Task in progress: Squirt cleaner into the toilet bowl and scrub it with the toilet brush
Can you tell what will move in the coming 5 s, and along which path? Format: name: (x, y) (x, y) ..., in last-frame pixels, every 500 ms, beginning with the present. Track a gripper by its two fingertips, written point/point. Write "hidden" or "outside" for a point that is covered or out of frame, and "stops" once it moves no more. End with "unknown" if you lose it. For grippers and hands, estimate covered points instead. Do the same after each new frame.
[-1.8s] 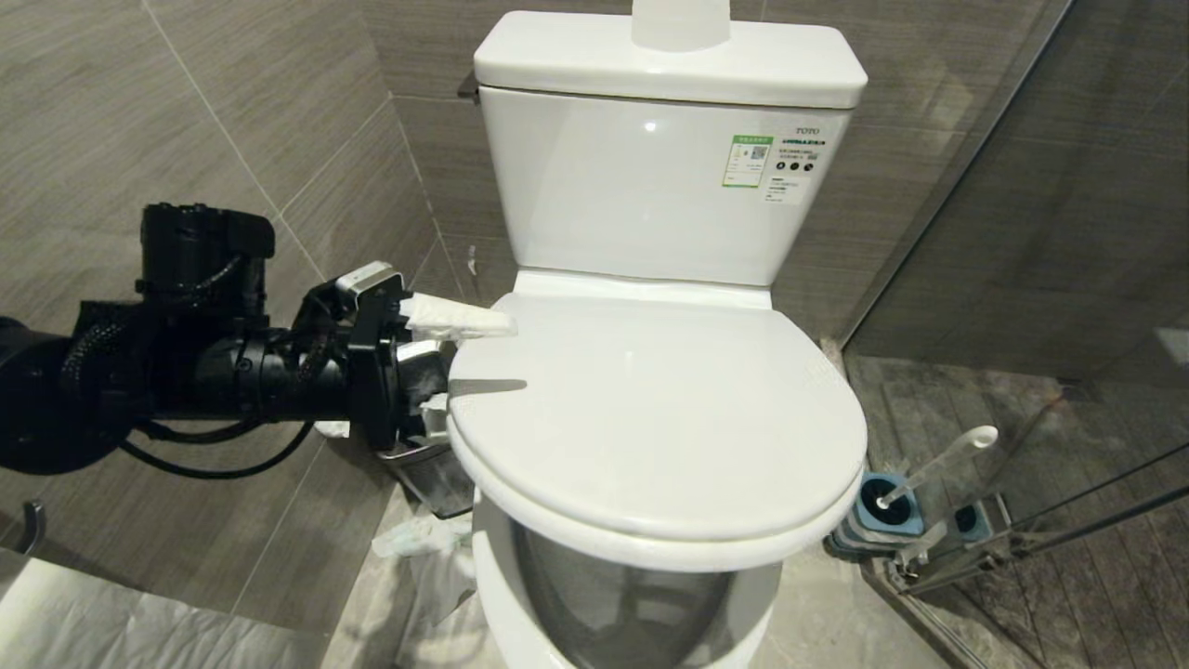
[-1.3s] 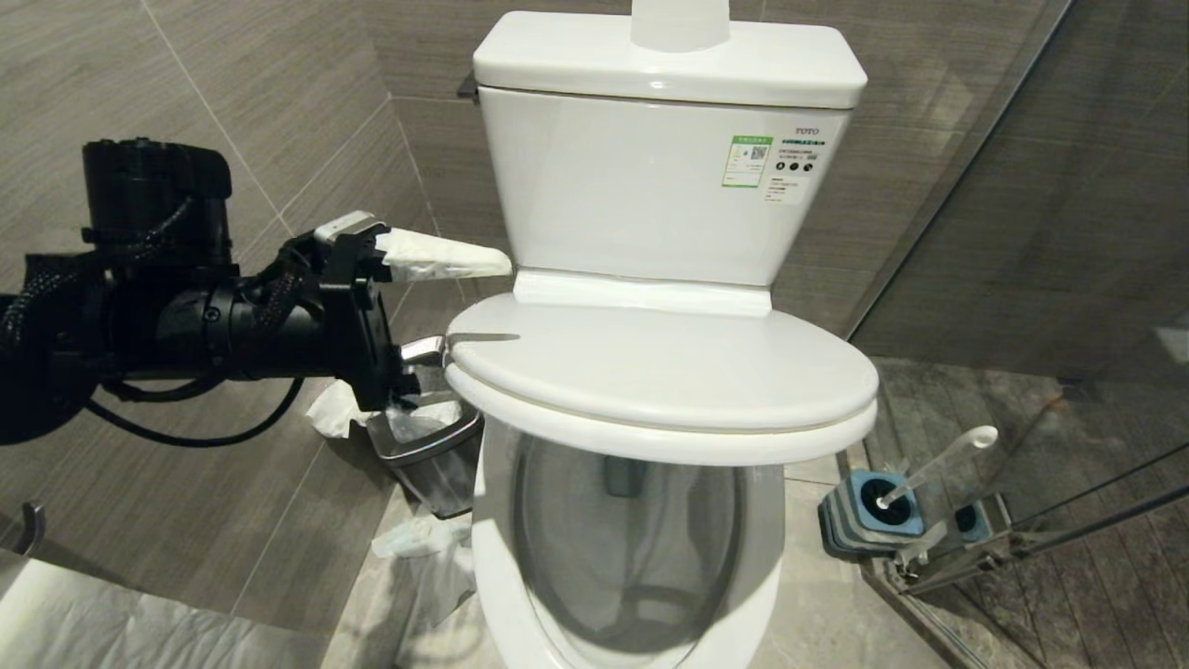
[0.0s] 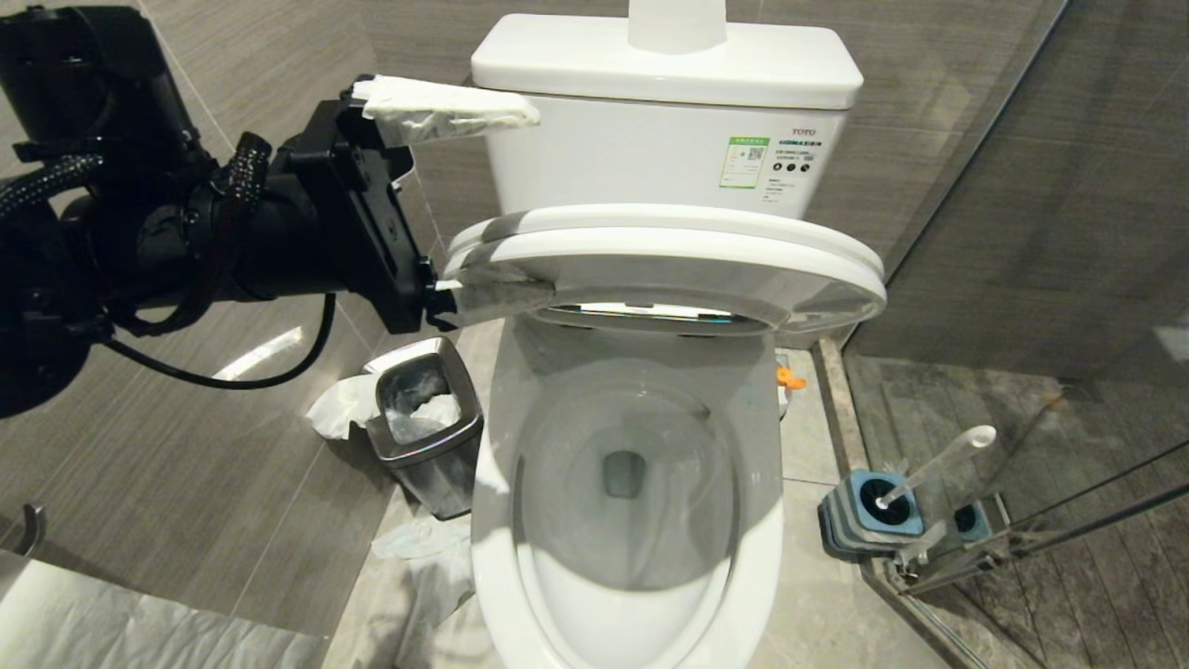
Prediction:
white toilet lid and seat: (665, 269) (669, 243) (672, 183) (671, 154) (669, 146) stops
robot's left gripper: (548, 275)/(532, 104) (545, 241)/(523, 63) (541, 146)/outside (545, 84)/outside (551, 13)/outside (555, 33)/outside (561, 34)/outside (568, 49)/outside (570, 68)/(629, 17) (572, 90)/(635, 50) (570, 88)/(635, 50)

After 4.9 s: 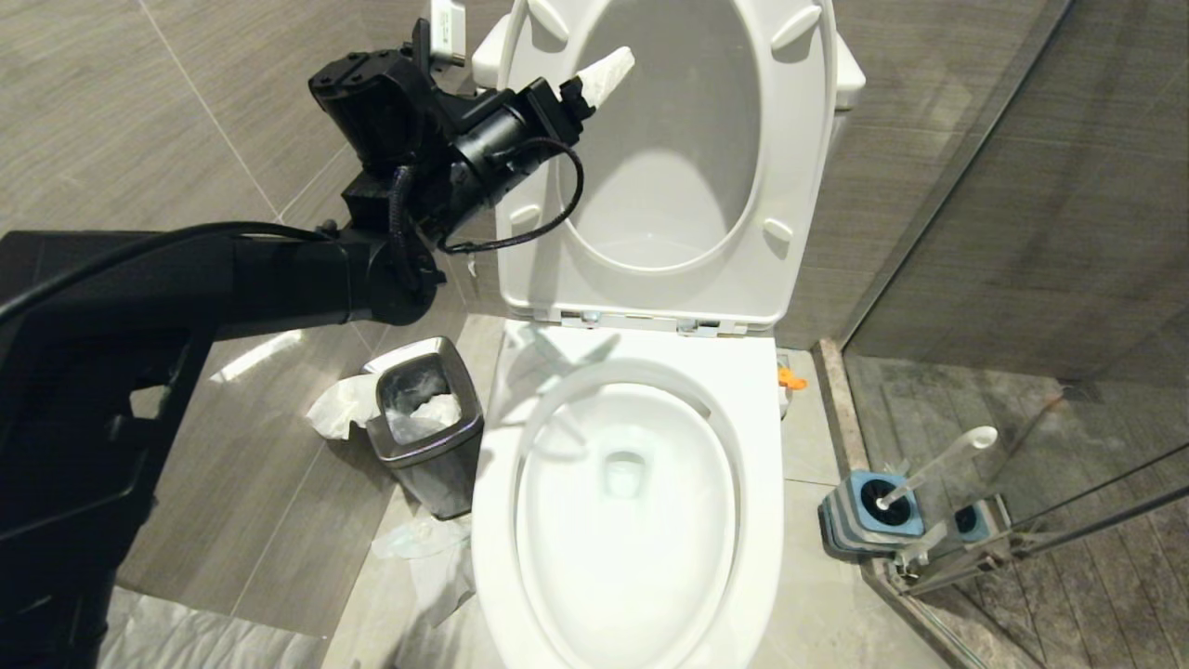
robot's left gripper: (571, 89)/(635, 49) (568, 82)/(637, 51) (545, 43)/outside outside outside (326, 3)/outside outside outside outside outside outside

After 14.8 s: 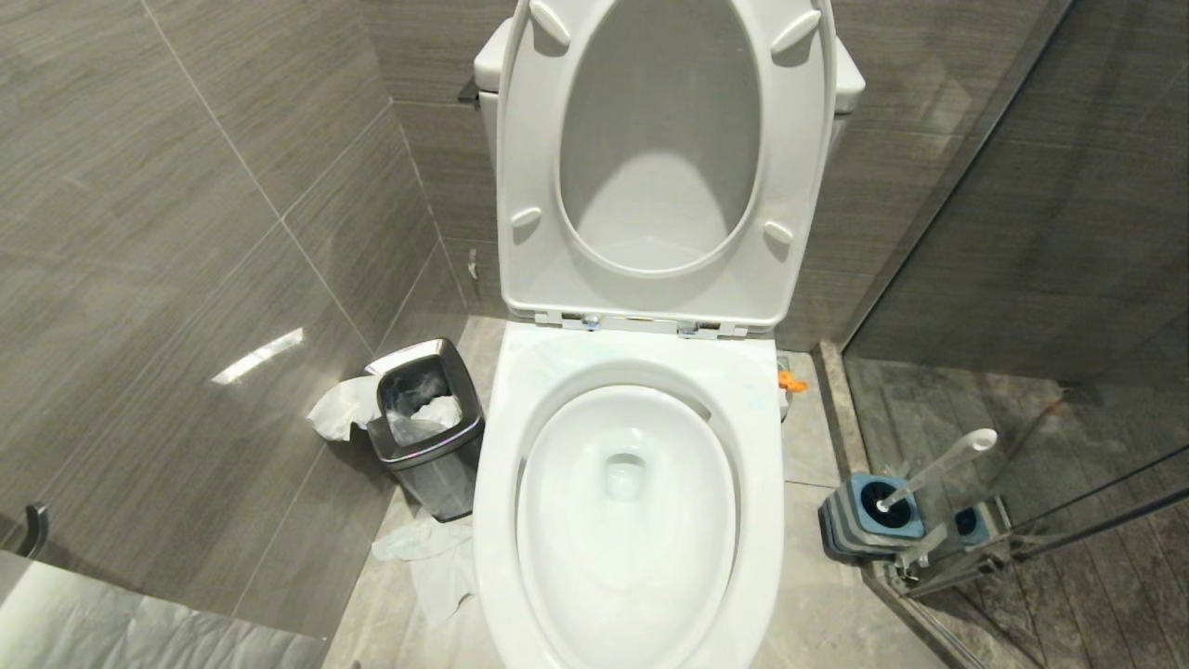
white toilet lid and seat: (663, 145) (666, 138) (674, 119) (686, 101) (701, 84) (718, 68) stops
robot's right gripper: outside outside outside outside outside outside outside (1020, 483)/(1021, 483) (969, 418)/(971, 418) (951, 419)/(953, 419) (936, 424)/(937, 424)

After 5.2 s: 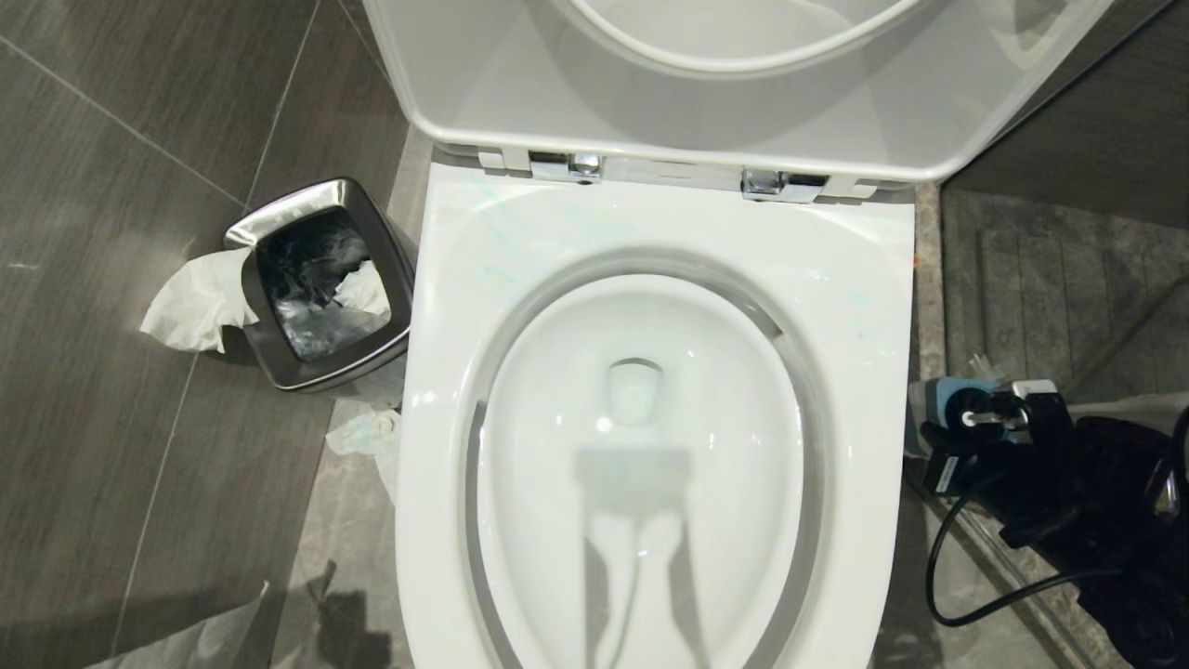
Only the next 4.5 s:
robot's right gripper: (926, 433)/(927, 433) (908, 412)/(909, 412) (890, 390)/(911, 389) (854, 369)/(906, 365) (838, 350)/(899, 344) (815, 334)/(878, 327) (801, 319)/(864, 310) (796, 309)/(862, 296) (793, 299)/(859, 285) (789, 294)/(855, 279)

